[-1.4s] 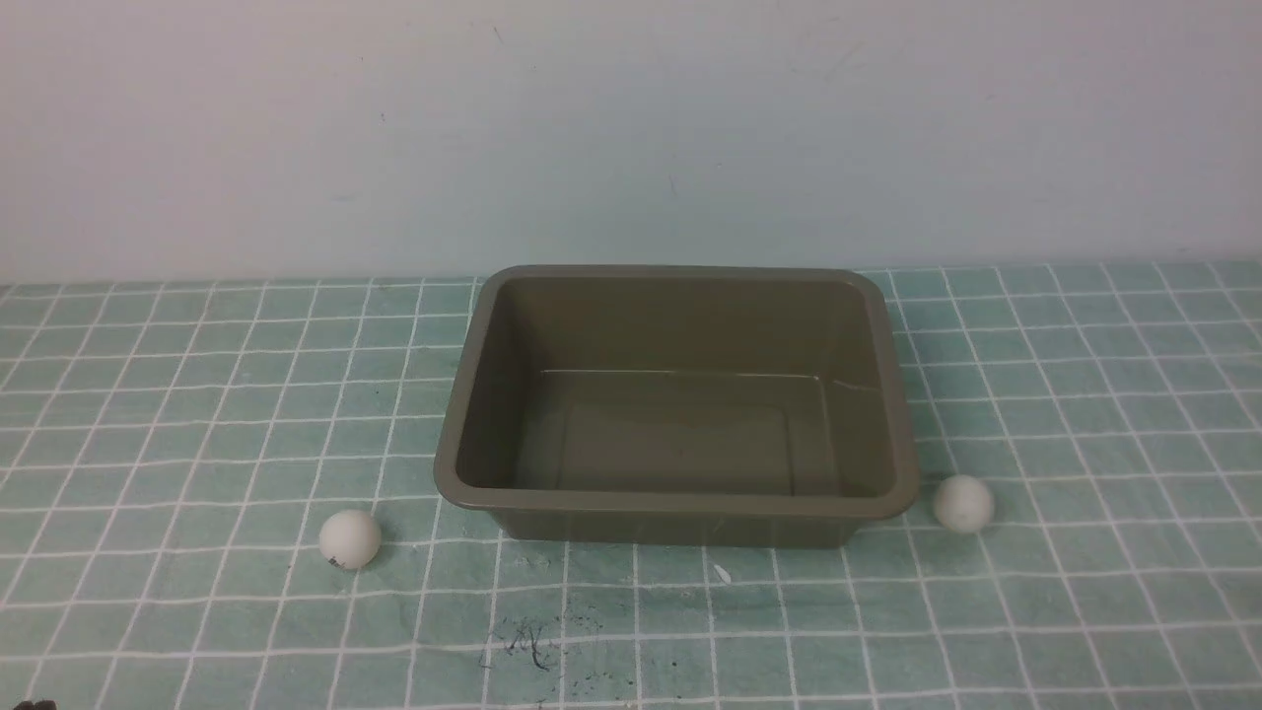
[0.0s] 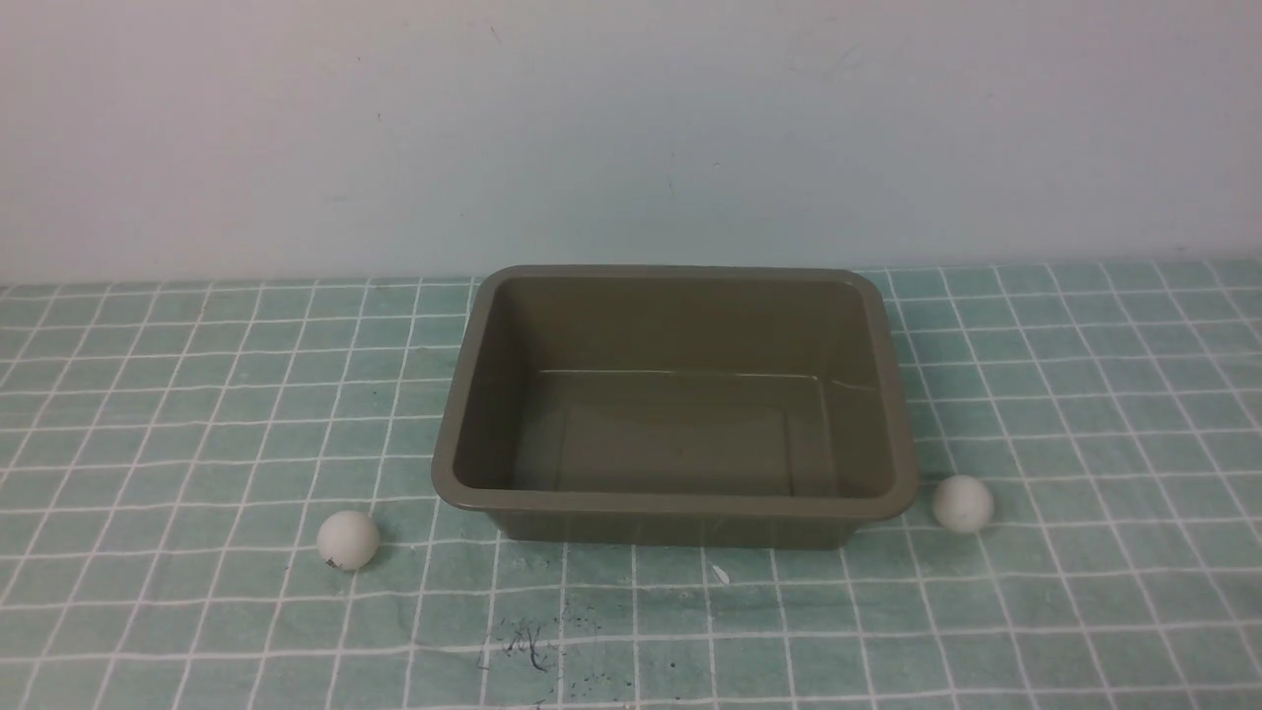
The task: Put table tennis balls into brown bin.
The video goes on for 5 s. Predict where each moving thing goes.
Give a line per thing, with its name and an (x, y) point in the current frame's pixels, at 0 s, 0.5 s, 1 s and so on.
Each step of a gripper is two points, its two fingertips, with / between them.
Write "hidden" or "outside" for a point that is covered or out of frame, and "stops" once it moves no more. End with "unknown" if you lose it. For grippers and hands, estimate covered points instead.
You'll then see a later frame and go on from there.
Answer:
white table tennis ball: (349, 538) (349, 538) (349, 538) (340, 518) (355, 439) (581, 449) (673, 477) (755, 501) (788, 509) (782, 509) (754, 507)
white table tennis ball: (964, 503) (964, 503) (964, 503) (964, 503) (964, 503) (948, 485) (867, 394) (777, 338) (663, 406) (620, 375) (627, 374)
robot's left gripper: outside (199, 472)/(199, 472) (357, 501)/(358, 501) (329, 527)/(386, 536) (322, 358)/(374, 364) (538, 382)/(612, 391) (136, 141)/(136, 141) outside outside outside outside
robot's right gripper: outside outside outside outside (1141, 414)/(1154, 415) (947, 484)/(1024, 479) (954, 441)/(1004, 442) (752, 263)/(832, 248) outside outside outside

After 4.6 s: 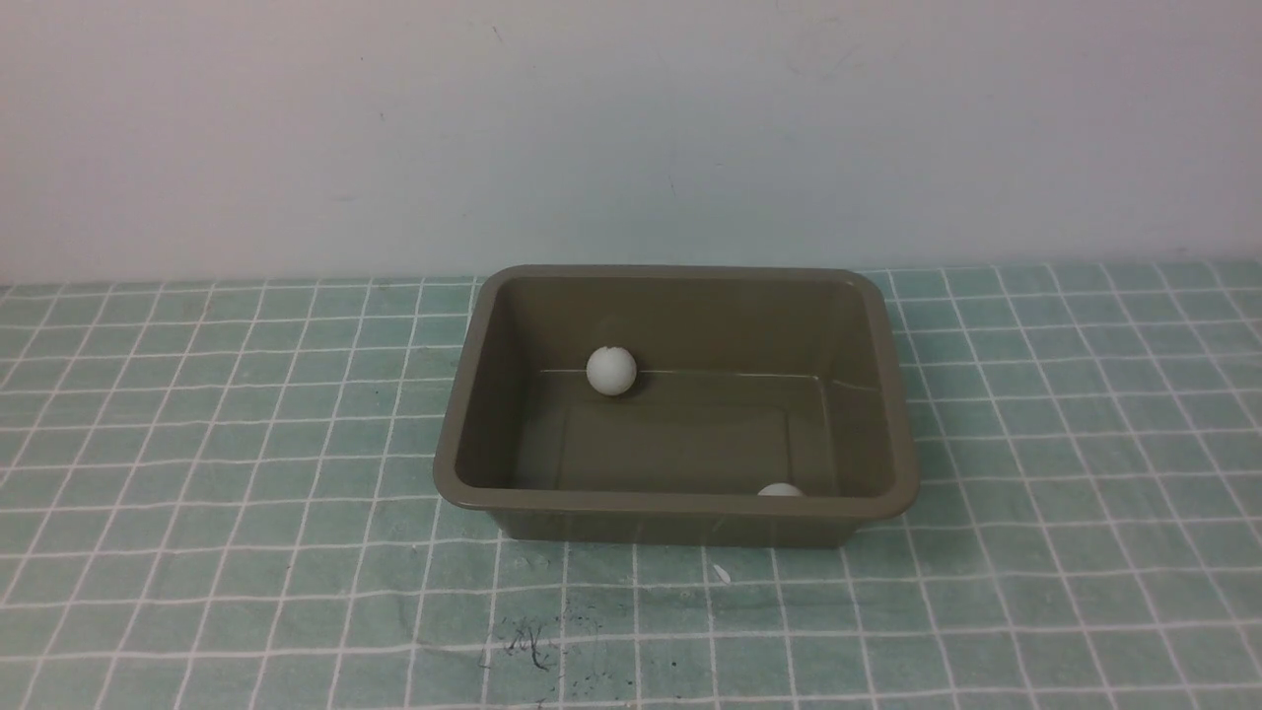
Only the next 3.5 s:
white table tennis ball: (781, 509) (747, 506) (712, 500) (684, 494) (669, 493) (663, 493) stops
white table tennis ball: (611, 369) (631, 376) (648, 381) (653, 382) (644, 381) stops

